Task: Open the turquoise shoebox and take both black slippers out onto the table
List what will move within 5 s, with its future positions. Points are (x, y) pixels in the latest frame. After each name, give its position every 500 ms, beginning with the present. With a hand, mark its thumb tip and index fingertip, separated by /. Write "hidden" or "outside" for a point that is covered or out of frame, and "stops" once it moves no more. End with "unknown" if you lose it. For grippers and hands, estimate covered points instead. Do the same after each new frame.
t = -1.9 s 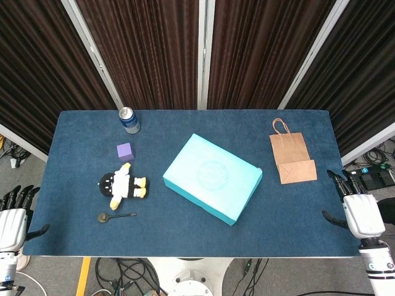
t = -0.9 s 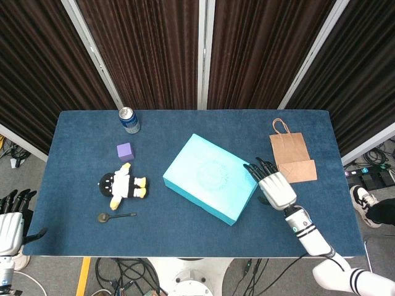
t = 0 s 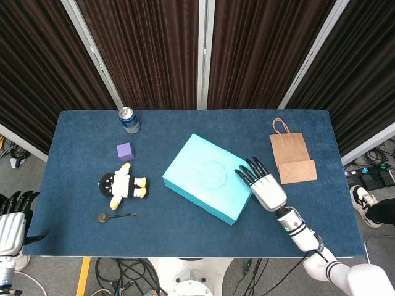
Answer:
turquoise shoebox: (212, 179) (203, 175) (203, 171) (217, 154) stops
left robot hand: (49, 230)/(39, 193) (50, 231)/(41, 193) (52, 231)/(44, 193) (54, 230)/(48, 192) (55, 229)/(49, 191) (56, 228)/(49, 190) (54, 228)/(47, 190) (51, 230)/(43, 192) (47, 230)/(38, 193) stops
right robot hand: (251, 194)/(235, 170) (244, 195)/(234, 177) (248, 186)/(243, 162) (257, 159)/(272, 154) (264, 171)/(274, 154) (279, 187)/(284, 158) (262, 184)/(258, 154) (235, 180)/(215, 152) (197, 175)/(187, 153) (192, 174)/(183, 154) (190, 173)/(181, 153)

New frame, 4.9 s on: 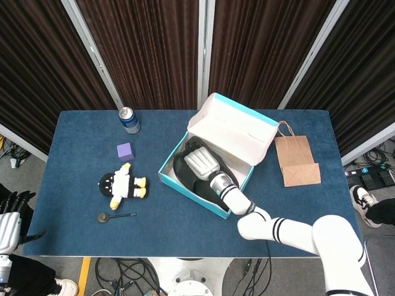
black slipper: (202, 181) (200, 179) (200, 178) (205, 174) (209, 169) (222, 166) (263, 192) (272, 203) (275, 203) stops
left robot hand: (46, 231)/(36, 193) (45, 232)/(34, 194) (44, 232)/(34, 195) (45, 232)/(37, 194) (47, 230)/(38, 193) (49, 227)/(39, 190) (51, 226)/(42, 189) stops
right robot hand: (190, 173)/(181, 154) (188, 172)/(180, 152) (186, 170)/(179, 150) (189, 166)/(183, 147) (197, 162)/(190, 145) (219, 160)/(214, 139) (266, 182)/(263, 161) (279, 193)/(275, 174) (281, 194)/(275, 175) (281, 193)/(275, 166) (285, 193)/(278, 156)

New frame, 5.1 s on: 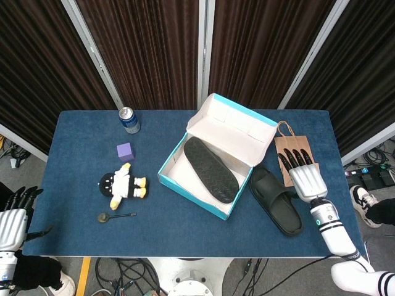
black slipper: (211, 170) (211, 170) (211, 170) (209, 171) (205, 174) (203, 175) (200, 170) (194, 160) (197, 160) (238, 180) (257, 195)
left robot hand: (52, 227)/(43, 189) (49, 229)/(41, 191) (46, 228)/(36, 191) (46, 229)/(35, 192) (45, 230)/(34, 193) (45, 230)/(34, 194) (45, 230)/(33, 193) (45, 228)/(33, 193) (47, 227)/(35, 190) (50, 224)/(40, 187) (52, 225)/(43, 187)
right robot hand: (286, 192)/(278, 154) (244, 164)/(228, 126) (223, 166)/(207, 135) (213, 170)/(196, 146) (206, 173)/(188, 156) (203, 175)/(187, 162) (200, 173)/(188, 166) (197, 162)/(185, 154) (201, 164)/(191, 155) (246, 179)/(237, 169) (263, 193)/(256, 182)

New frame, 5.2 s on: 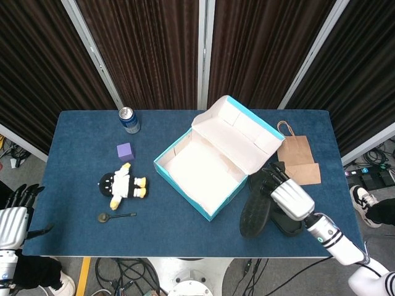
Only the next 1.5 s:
black slipper: (261, 200) (248, 197) (253, 202) (253, 202)
right robot hand: (267, 197)/(260, 186) (259, 201)/(244, 179) (286, 201)/(276, 171) (318, 202)/(319, 170)

